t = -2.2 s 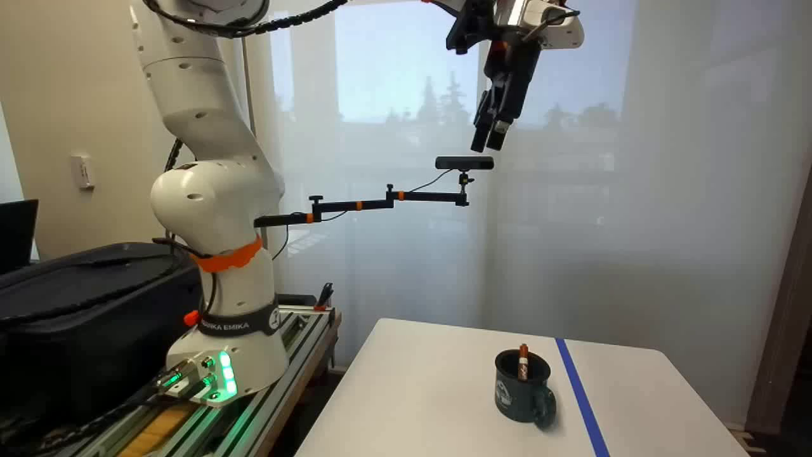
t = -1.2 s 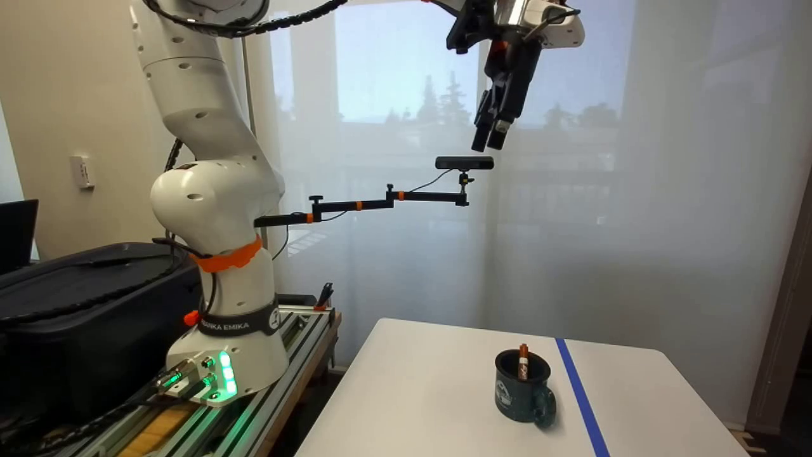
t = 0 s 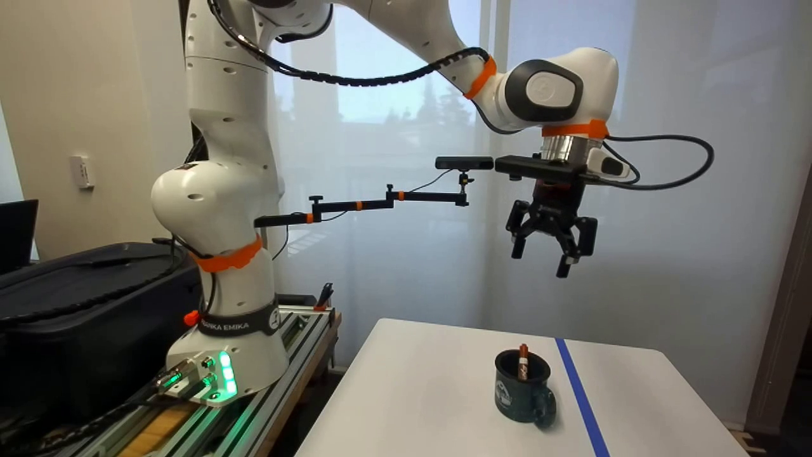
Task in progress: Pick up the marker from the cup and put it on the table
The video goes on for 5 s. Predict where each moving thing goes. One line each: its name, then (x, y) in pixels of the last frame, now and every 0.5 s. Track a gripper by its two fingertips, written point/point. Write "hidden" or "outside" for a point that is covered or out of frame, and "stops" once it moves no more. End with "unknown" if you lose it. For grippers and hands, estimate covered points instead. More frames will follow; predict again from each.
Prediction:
gripper: (561, 278)/(518, 261) (561, 305)/(512, 278) (564, 319)/(515, 295) (547, 347)/(501, 324) (547, 349)/(501, 332) (537, 348)/(492, 335) (540, 347)/(495, 336) (534, 355)/(491, 343) (541, 361)/(498, 349) (534, 362)/(504, 353) (532, 364)/(504, 356)

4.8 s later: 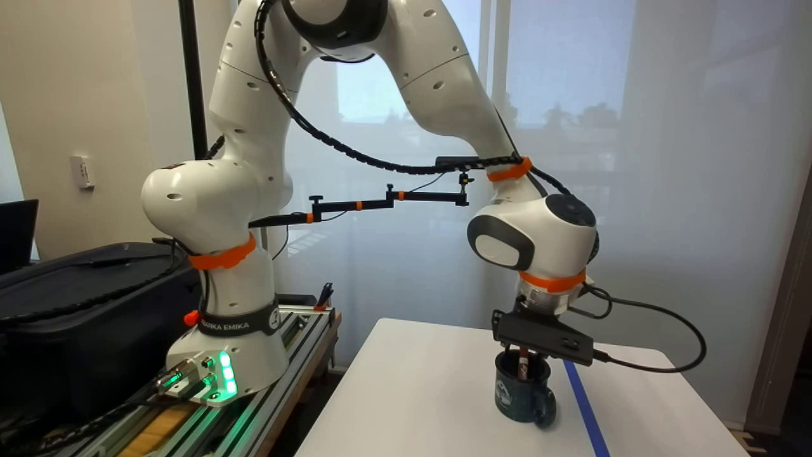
brown and white marker: (523, 374) (523, 374) (523, 374) (524, 373) (519, 357) (494, 334) (458, 355) (438, 390) (446, 420) (447, 432) (449, 434)
gripper: (533, 362)/(505, 354) (532, 367)/(505, 359) (530, 368)/(514, 363) (528, 362)/(519, 360) (523, 342)/(514, 340) (500, 324)/(491, 322) (463, 344)/(454, 342) (441, 377)/(432, 376) (448, 405)/(438, 406) (452, 411)/(434, 413) (464, 408)/(420, 411)

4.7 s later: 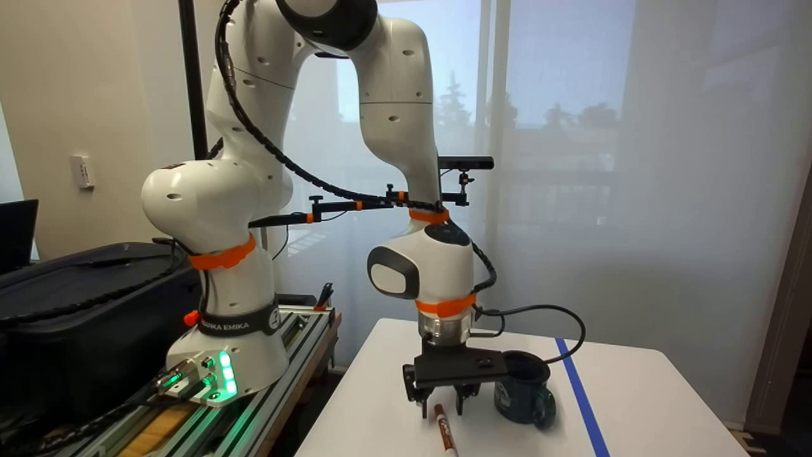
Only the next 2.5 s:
gripper: (456, 410)/(426, 413) (466, 410)/(419, 411) (467, 399)/(421, 394) (468, 381)/(428, 371) stops

